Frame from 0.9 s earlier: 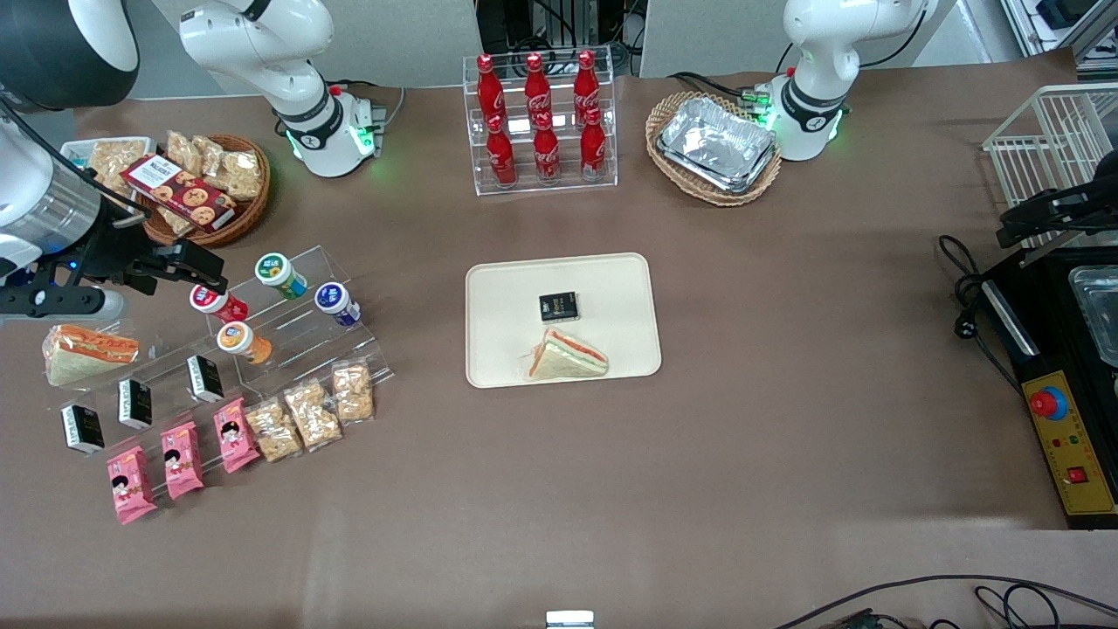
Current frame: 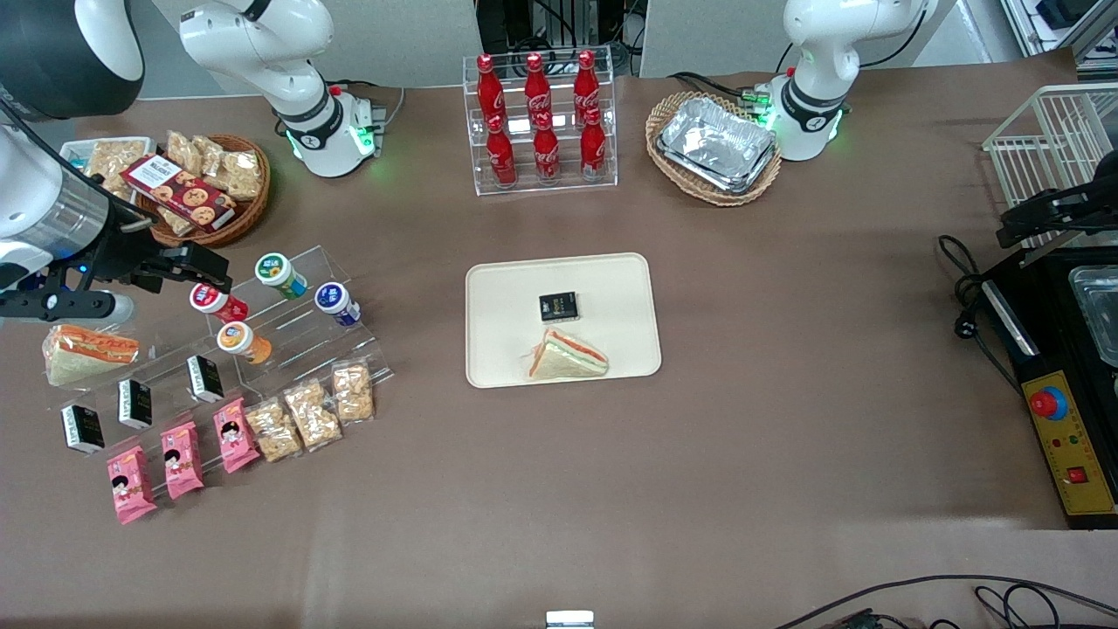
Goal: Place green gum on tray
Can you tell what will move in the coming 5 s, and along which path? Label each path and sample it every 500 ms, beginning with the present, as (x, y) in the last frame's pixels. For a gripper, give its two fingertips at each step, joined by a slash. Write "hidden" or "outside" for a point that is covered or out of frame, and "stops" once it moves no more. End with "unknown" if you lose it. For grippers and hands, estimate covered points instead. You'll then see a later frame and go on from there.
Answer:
green gum bottle: (281, 274) (281, 274) (281, 274) (281, 274) (281, 274) (281, 274) (281, 274) (279, 274) (265, 271) (240, 257) (236, 244)
gripper: (165, 287)/(228, 287) (175, 271)/(236, 271) (210, 275)/(267, 274) (222, 276)/(277, 272) (225, 276)/(277, 269) (232, 277)/(283, 269) (252, 277)/(301, 269) (264, 277)/(296, 272) (257, 277)/(288, 272) (216, 255)/(251, 249) (208, 237)/(244, 230)

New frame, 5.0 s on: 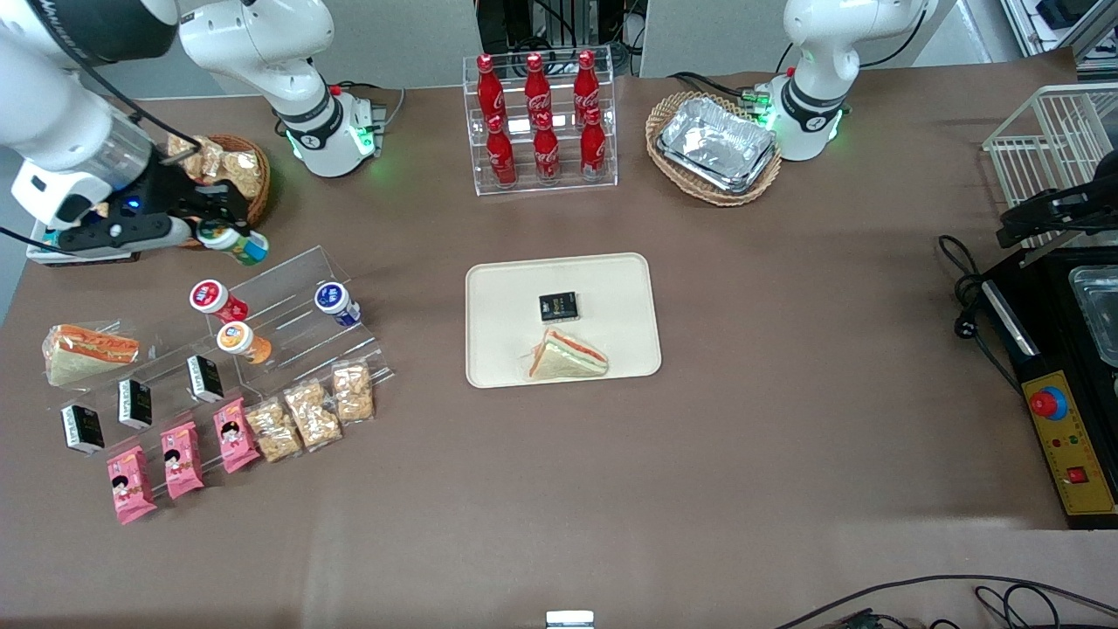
green gum bottle: (236, 243) (350, 246) (435, 271) (464, 285) (486, 294) stops
gripper: (210, 237)/(247, 231) (327, 236)/(363, 234) (420, 260)/(453, 260) (461, 282)/(491, 283) (464, 288)/(492, 288) (474, 289)/(501, 289) (475, 291)/(506, 292) (467, 293)/(510, 296) (388, 314)/(436, 315) (285, 297)/(338, 300) (191, 289)/(249, 292)

